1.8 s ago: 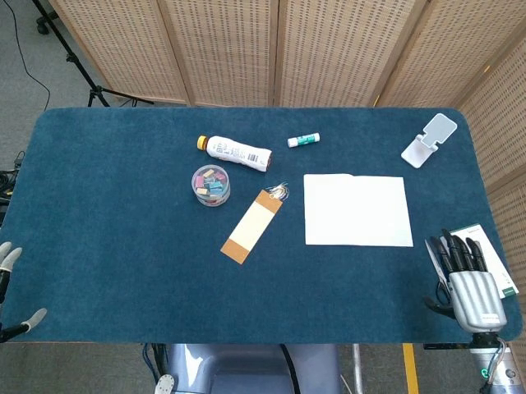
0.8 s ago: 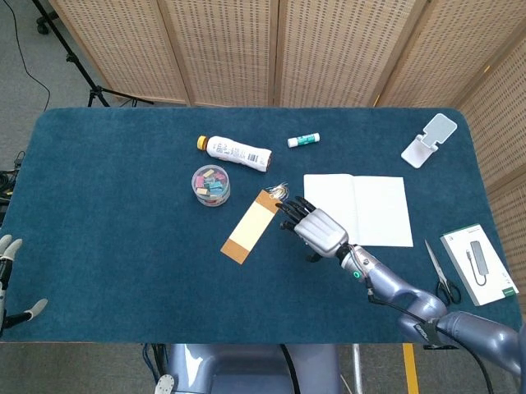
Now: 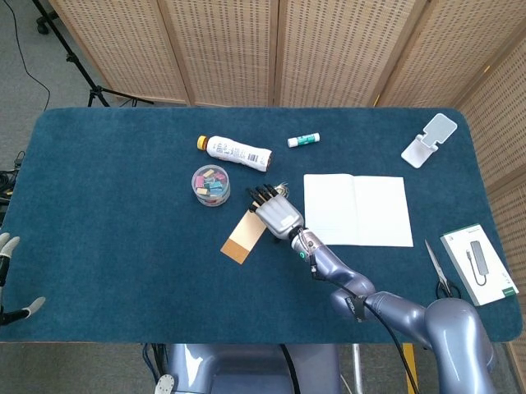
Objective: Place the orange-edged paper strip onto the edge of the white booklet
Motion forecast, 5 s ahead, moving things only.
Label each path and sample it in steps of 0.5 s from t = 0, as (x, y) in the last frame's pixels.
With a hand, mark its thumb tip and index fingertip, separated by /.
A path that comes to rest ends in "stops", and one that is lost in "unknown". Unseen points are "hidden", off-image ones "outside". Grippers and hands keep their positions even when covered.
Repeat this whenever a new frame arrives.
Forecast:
orange-edged paper bookmark with tassel: (251, 227) (251, 227) (251, 227) (256, 229) (270, 218) (325, 190) (367, 188) (382, 198) (382, 204) (381, 207) (373, 209)
left robot hand: (44, 299)/(19, 238) (44, 298)/(17, 237) (42, 298)/(15, 237) (40, 298)/(12, 237) (44, 300)/(20, 239) (52, 301)/(30, 240) (61, 300)/(44, 240) (67, 300)/(52, 240) stops
right robot hand: (272, 236)/(250, 208) (263, 236)/(242, 215) (258, 233)/(236, 215) (258, 233)/(235, 213) (271, 223)/(241, 193) (322, 201)/(298, 185) (360, 199)/(338, 188) (372, 208)/(352, 199) (371, 213)/(352, 205) (373, 215)/(352, 207) (372, 216)/(350, 209)

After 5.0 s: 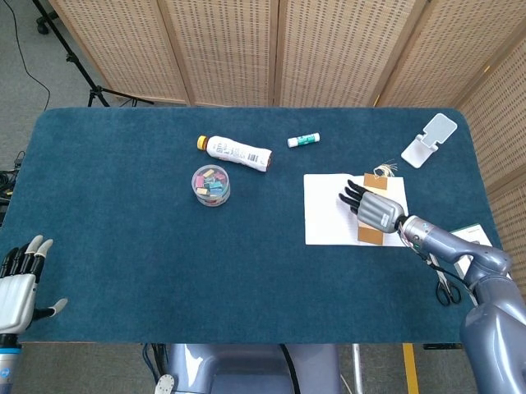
right robot hand: (372, 216)/(350, 209) (373, 210)/(351, 192) (372, 205)/(355, 179) (368, 197)/(358, 173) (376, 199)/(368, 175) (385, 204)/(377, 181) (384, 204)/(376, 183) (378, 204)/(370, 183) (376, 204)/(365, 184) stops

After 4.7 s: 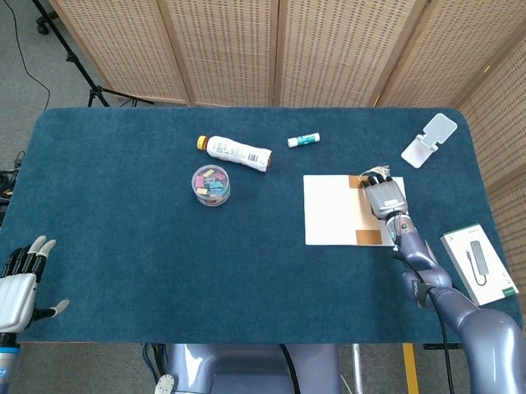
right robot hand: (372, 203)/(361, 184) (373, 202)/(362, 181) (373, 202)/(362, 178) (383, 227)/(369, 202) (386, 244)/(370, 219) (379, 248)/(363, 225) (379, 250)/(362, 228) (379, 250)/(362, 228) (378, 250)/(362, 227) (378, 250)/(361, 227) (379, 247)/(360, 219)

